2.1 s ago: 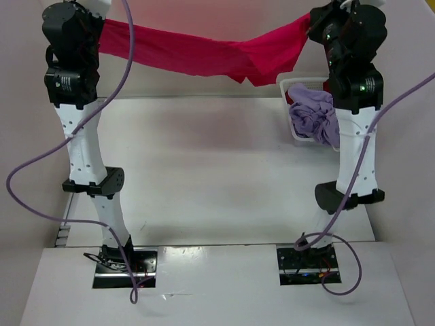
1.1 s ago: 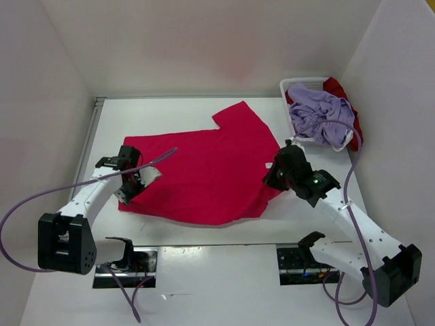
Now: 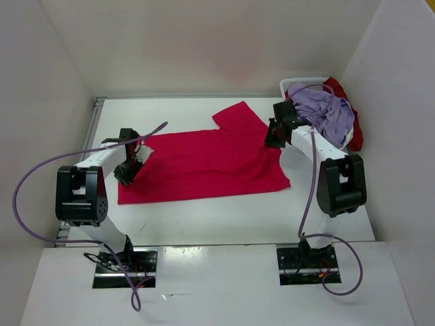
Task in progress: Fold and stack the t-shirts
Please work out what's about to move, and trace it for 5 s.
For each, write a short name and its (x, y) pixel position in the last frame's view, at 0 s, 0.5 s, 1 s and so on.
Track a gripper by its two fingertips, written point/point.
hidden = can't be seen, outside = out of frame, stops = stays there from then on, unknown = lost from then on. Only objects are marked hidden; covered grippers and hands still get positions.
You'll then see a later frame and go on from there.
crimson t-shirt: (211, 162) (211, 162) (211, 162) (208, 165) (205, 167) (202, 170) (200, 175) (198, 180) (197, 184) stops
robot's left gripper: (124, 185)/(126, 186) (100, 172)/(112, 176) (113, 194)/(127, 199) (125, 201)/(125, 201) (122, 202)/(122, 202) (113, 210)/(113, 210) (94, 218)/(104, 225) (85, 163)/(99, 169) (97, 155)/(112, 156) (99, 159)/(114, 159) (105, 150)/(118, 150)
robot's right gripper: (265, 144)/(268, 145) (269, 132)/(281, 136) (274, 177)/(286, 185) (278, 178)/(289, 189) (279, 186)/(290, 197) (277, 198)/(277, 198) (265, 206)/(280, 221) (228, 119)/(247, 125) (238, 123)/(255, 125) (230, 122)/(232, 122) (230, 127)/(230, 127)

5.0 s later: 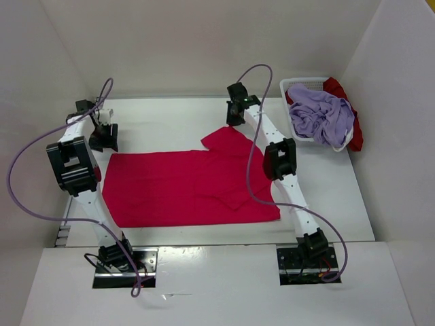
crimson t-shirt: (196, 184) (195, 185) (194, 185) (191, 190) (188, 195) (185, 199) stops
robot's left gripper: (104, 151)/(118, 151) (115, 154)/(117, 154) (116, 165)/(116, 165) (102, 164)/(102, 164) (102, 179)/(102, 179) (103, 182)/(103, 182) (98, 185)/(103, 189) (108, 152)/(116, 161) (211, 188)/(210, 197) (216, 201)/(214, 207) (216, 202)/(215, 205)
robot's right gripper: (230, 126)/(230, 126) (230, 125)/(230, 125) (236, 138)/(236, 138) (246, 168)/(246, 168) (248, 180)/(248, 180) (247, 197)/(247, 197) (247, 203)/(254, 205) stops

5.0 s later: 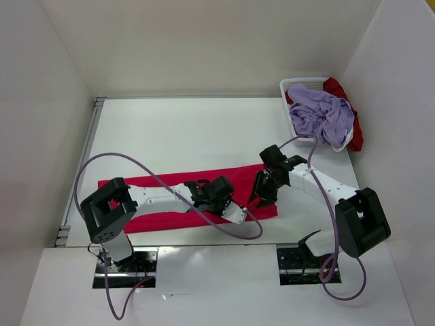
robot's left gripper: (216, 202)/(215, 205) (215, 204)/(215, 204) (214, 206)/(214, 206) (212, 204)/(212, 204) (211, 192)/(211, 192) (211, 183)/(211, 183) (210, 162)/(215, 172) (209, 173)/(214, 184) (213, 182)/(213, 184) (211, 169)/(218, 182) (133, 146)/(150, 153)
robot's right gripper: (248, 203)/(256, 206) (249, 204)/(257, 207) (253, 206)/(253, 206) (252, 205)/(252, 205) (253, 196)/(253, 196) (256, 186)/(256, 186) (260, 176)/(263, 178) (254, 190)/(263, 195) (253, 192)/(262, 197) (265, 183)/(277, 195) (270, 199)/(281, 213)

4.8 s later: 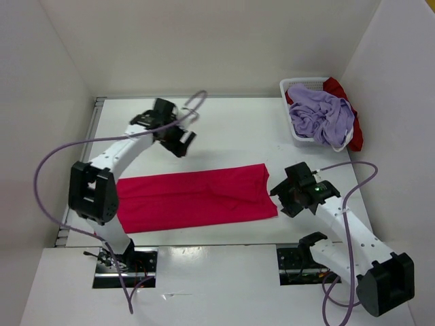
crimson t-shirt: (185, 200) (185, 200) (183, 200) (171, 186) (167, 176) (167, 174) (167, 174) (167, 174) (172, 171) (191, 161) (199, 161)
robot's left gripper: (171, 143)/(185, 154) (99, 179)/(118, 183) (88, 186)/(107, 190) (79, 193)/(99, 195) (87, 186)/(108, 190) (96, 197)/(115, 202) (75, 207)/(96, 212) (83, 217)/(100, 221) (103, 217)/(105, 218) (148, 212)/(149, 213) (163, 224)/(165, 228)
robot's right gripper: (272, 195)/(282, 209) (267, 211)/(278, 224) (268, 215)/(271, 218) (258, 182)/(258, 182) (232, 115)/(246, 118) (219, 130)/(241, 129) (225, 120)/(242, 123) (231, 126)/(246, 129) (231, 123)/(231, 123) (236, 102)/(236, 102) (226, 92)/(240, 97)

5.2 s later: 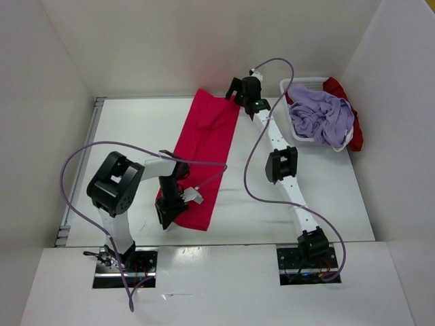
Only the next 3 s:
crimson t-shirt: (202, 162) (201, 160) (197, 160) (194, 160) (195, 161) (199, 164) (209, 170)
robot's left gripper: (163, 223)/(166, 229) (161, 209)/(167, 218) (149, 199)/(157, 207) (138, 187)/(147, 197) (136, 188)/(146, 198) (145, 184)/(153, 196) (167, 185)/(163, 201)
robot's right gripper: (227, 95)/(243, 101) (239, 80)/(260, 85) (232, 176)/(254, 178) (194, 216)/(213, 216) (192, 221)/(194, 221) (214, 226)/(214, 226) (230, 234)/(240, 235)

